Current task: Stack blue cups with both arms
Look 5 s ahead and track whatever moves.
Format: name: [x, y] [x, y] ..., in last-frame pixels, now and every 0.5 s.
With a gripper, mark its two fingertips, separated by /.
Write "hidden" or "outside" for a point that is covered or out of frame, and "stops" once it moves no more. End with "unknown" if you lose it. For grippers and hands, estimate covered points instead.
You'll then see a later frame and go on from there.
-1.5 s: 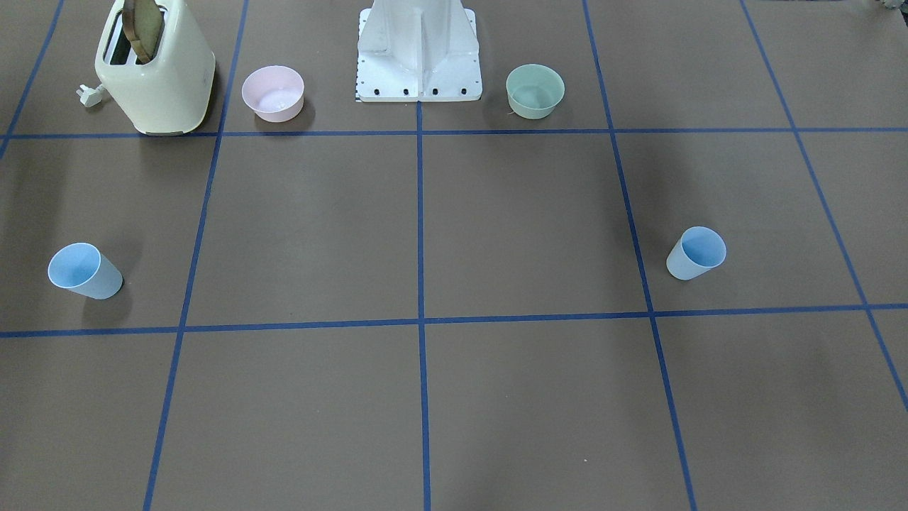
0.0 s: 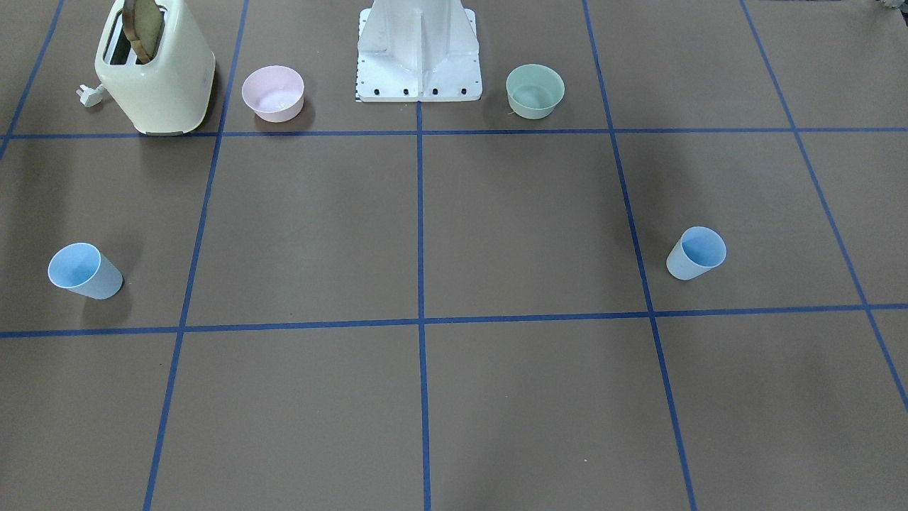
light blue cup: [697, 253] [697, 253] [697, 253] [697, 253] [697, 253] [697, 253] [697, 253] [697, 253] [697, 253] [678, 250] [649, 245]
robot's left gripper: outside outside outside outside outside/[889, 261] [814, 274]/[763, 271] [748, 268]/[706, 264] [740, 252]/[711, 248] [728, 254]/[707, 251] [715, 256]/[712, 255] [693, 245]/[691, 244]

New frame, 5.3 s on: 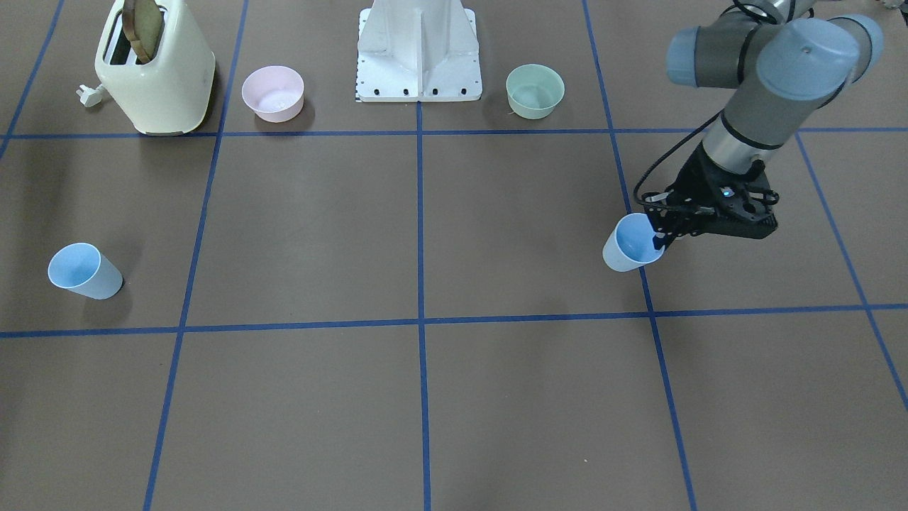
light blue cup: [633, 243] [531, 235] [438, 228] [426, 219] stops
robot's left gripper: [656, 245]/[655, 245] [526, 242]/[524, 242] [461, 229]/[460, 229] [448, 219]/[447, 219] [439, 219]/[438, 219] [440, 221]/[438, 221] [452, 220]/[424, 216] [506, 218]/[451, 209] [762, 264]/[696, 246] outside outside
robot's right gripper: outside outside outside outside outside outside outside outside outside [33, 254]/outside [63, 256]/[5, 267]

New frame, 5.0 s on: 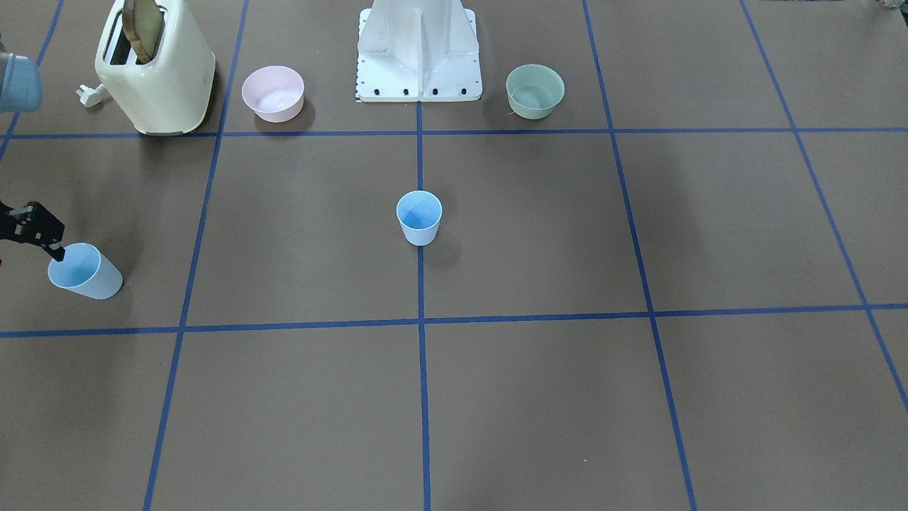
light blue cup: [85, 271] [94, 268] [102, 265] [142, 253] [257, 222] [349, 200] [409, 193] [421, 187] stops
robot's right gripper: [63, 256]/[5, 267] [75, 258]/[30, 266] [63, 262]/[61, 262] [95, 256]/[93, 256] [195, 233]/[194, 233] [355, 179]/[353, 179] [400, 178]/[399, 178] [395, 174]/[394, 173] [401, 169]/[400, 169] [398, 172]/[396, 172] [394, 177]/[393, 177]

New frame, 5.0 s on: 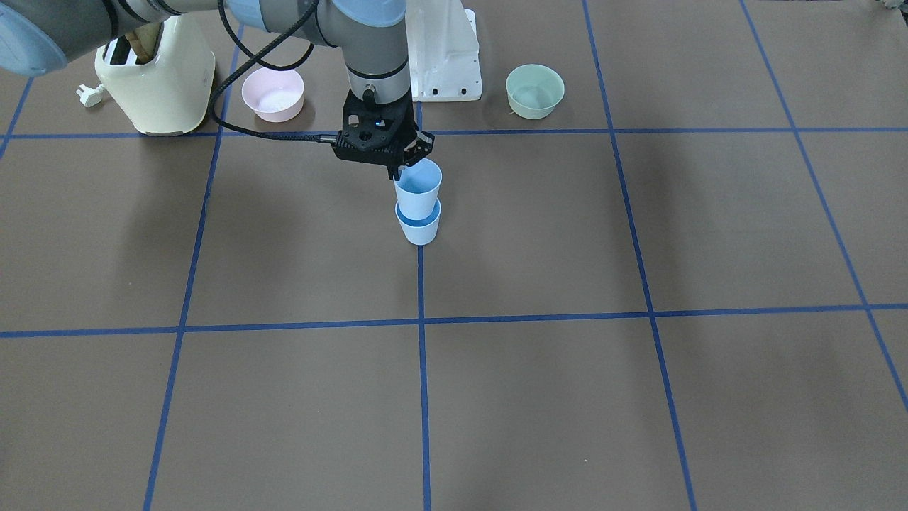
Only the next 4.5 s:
light blue cup: [417, 189] [422, 197] [421, 205] [418, 213] stops
robot's right gripper: [394, 177]/[393, 177] [402, 188]/[399, 187] [415, 188]/[378, 186] [286, 244]/[220, 245] outside outside outside outside outside outside

